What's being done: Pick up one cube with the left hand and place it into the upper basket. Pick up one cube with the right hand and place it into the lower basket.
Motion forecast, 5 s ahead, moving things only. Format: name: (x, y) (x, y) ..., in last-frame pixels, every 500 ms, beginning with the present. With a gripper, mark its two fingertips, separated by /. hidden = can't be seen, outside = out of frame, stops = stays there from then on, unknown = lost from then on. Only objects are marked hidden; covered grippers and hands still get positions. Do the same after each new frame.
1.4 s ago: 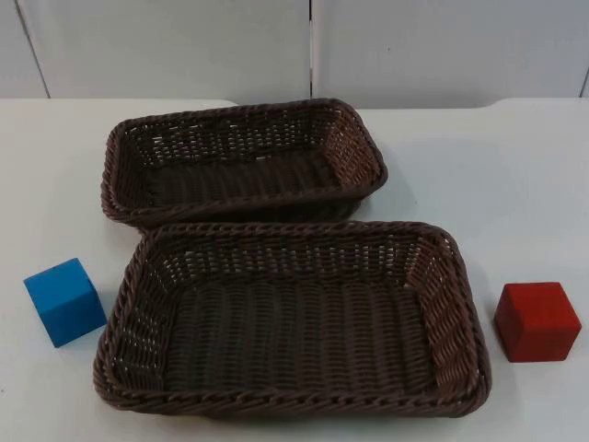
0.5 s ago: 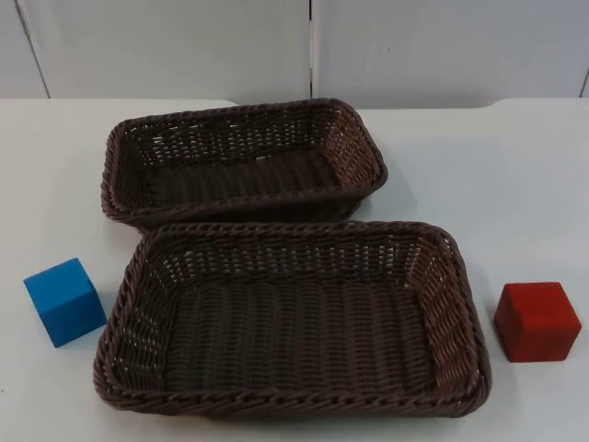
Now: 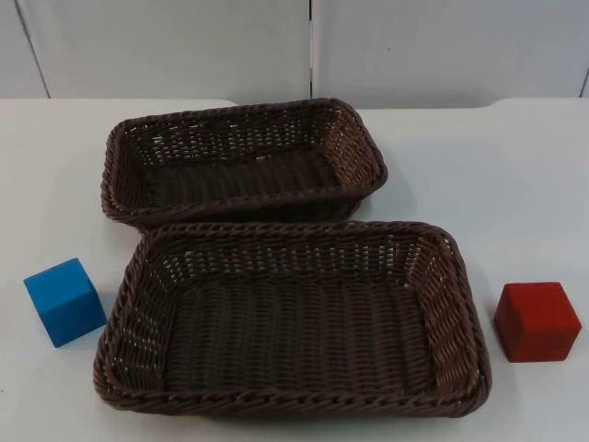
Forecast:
robot's left gripper: outside outside outside outside/(67, 117) (14, 158)/(102, 189) (19, 184)/(109, 208) (21, 187)/(111, 208) outside/(37, 249) outside/(20, 284) (17, 253)/(40, 331) (52, 278)/(67, 354)

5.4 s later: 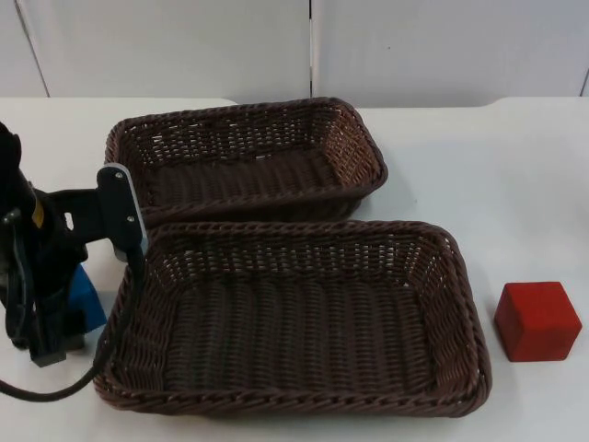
blue cube: (65, 302) (23, 245) (7, 174) (14, 138) (25, 131) (48, 106) (142, 94) (190, 123) (211, 148) (214, 153) (217, 159)
robot's left gripper: (58, 282)/(69, 347) (8, 282)/(14, 326) outside/(4, 187) outside/(43, 145) outside/(48, 144) (13, 107)/(69, 114) (124, 91)/(169, 101) (183, 123)/(220, 134) (198, 165)/(231, 176) (198, 174)/(233, 187) (170, 73)/(240, 94)

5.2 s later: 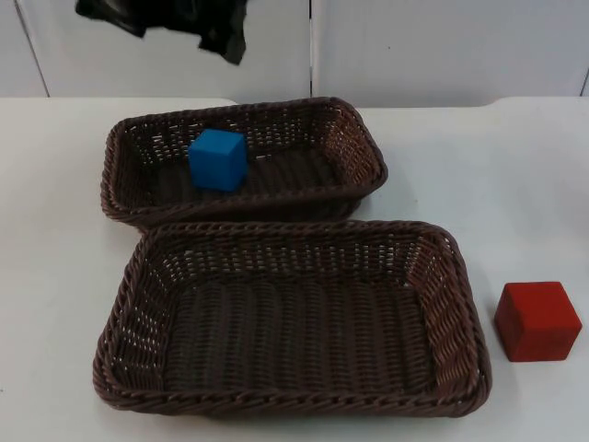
robot's left gripper: (155, 34)/(229, 54) outside outside outside outside outside outside outside outside outside outside
robot's right gripper: outside outside outside outside outside outside outside outside (568, 281)/outside (521, 290)/outside (500, 313)/(579, 303)

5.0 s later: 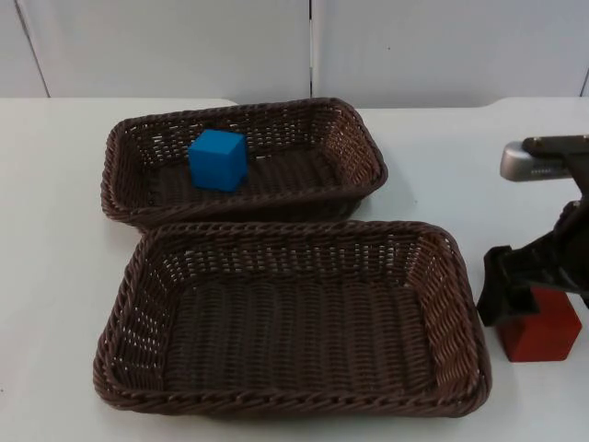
red cube: (537, 321) (537, 321) (549, 313) (585, 205) (587, 174) (587, 142) (577, 186) (541, 231) (492, 266) (330, 289) (291, 318)
robot's right gripper: (500, 313)/(579, 303) (507, 317)/(568, 308) (524, 312)/(569, 306) (583, 193)/outside outside outside outside (549, 225)/(574, 183) (493, 266)/(521, 228) (316, 286)/(348, 252) (268, 321)/(299, 289)

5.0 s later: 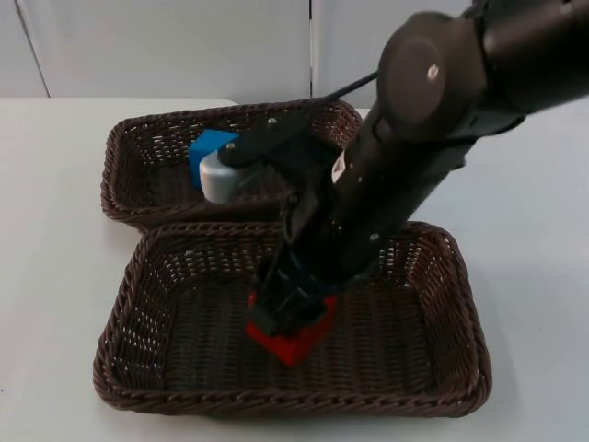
red cube: (291, 318) (287, 327) (284, 332) stops
robot's right gripper: (268, 321)/(299, 289) (257, 336)/(304, 292) (237, 253)/(294, 211) outside outside outside outside outside outside outside outside

